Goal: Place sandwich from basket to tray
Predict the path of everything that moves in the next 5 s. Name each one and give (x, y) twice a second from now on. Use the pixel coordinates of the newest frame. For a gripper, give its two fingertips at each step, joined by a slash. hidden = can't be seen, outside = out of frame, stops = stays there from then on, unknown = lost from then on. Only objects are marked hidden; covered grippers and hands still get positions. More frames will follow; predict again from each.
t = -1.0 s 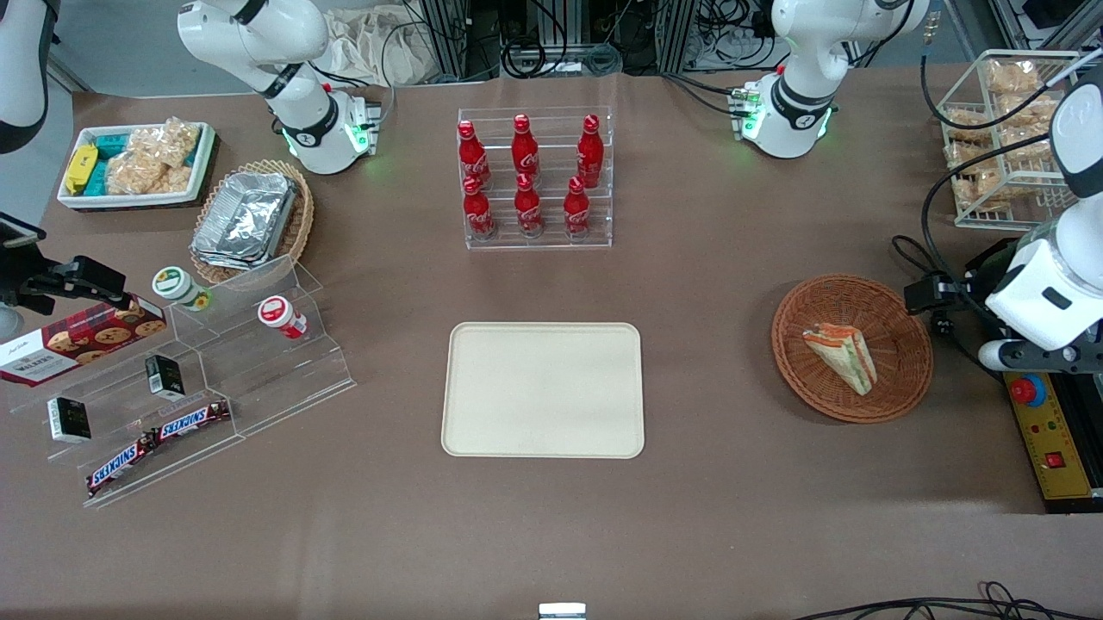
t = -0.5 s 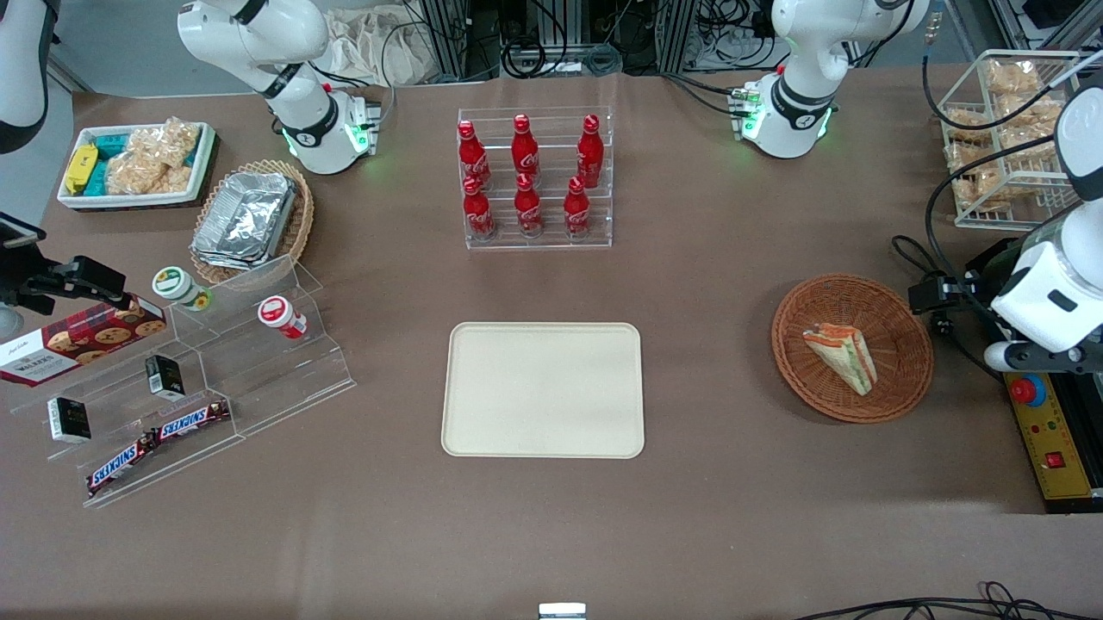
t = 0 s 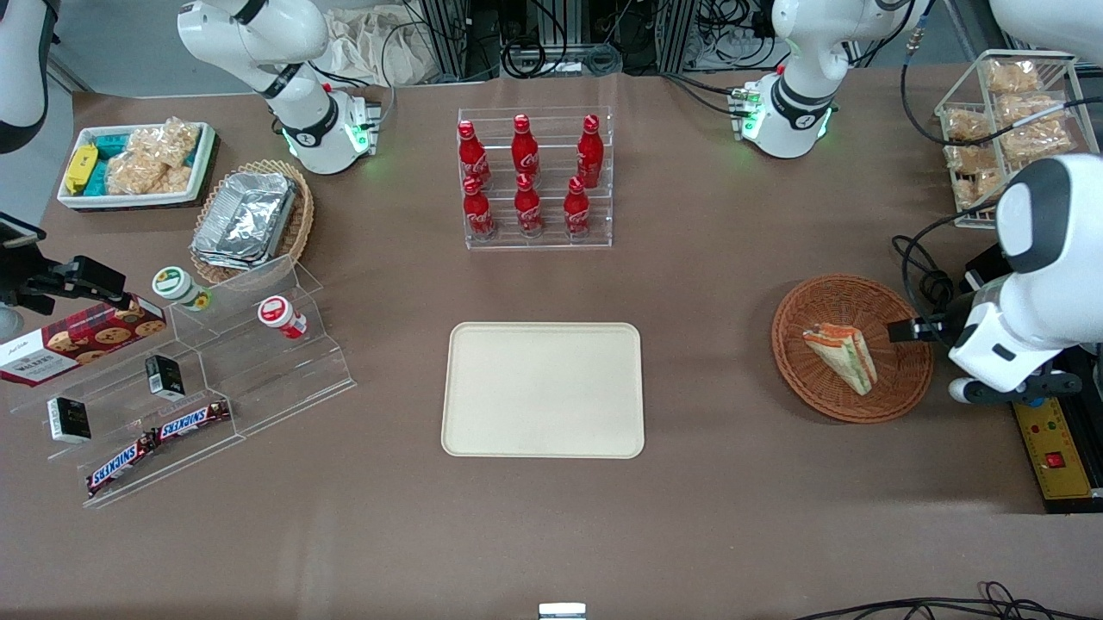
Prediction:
wrapped triangular sandwich: (841, 356) (841, 356) (841, 356) (841, 356) (808, 352) (774, 346) (740, 341) hidden hidden (614, 384) (614, 384)
gripper: (895, 342)/(956, 335) (869, 357)/(917, 341) (850, 377)/(886, 350) (836, 373)/(868, 348) (858, 352)/(873, 341) (899, 324)/(909, 317) (756, 336)/(765, 334) (636, 370)/(645, 370) (609, 382)/(619, 383) (603, 379)/(647, 382) (729, 363)/(794, 357)

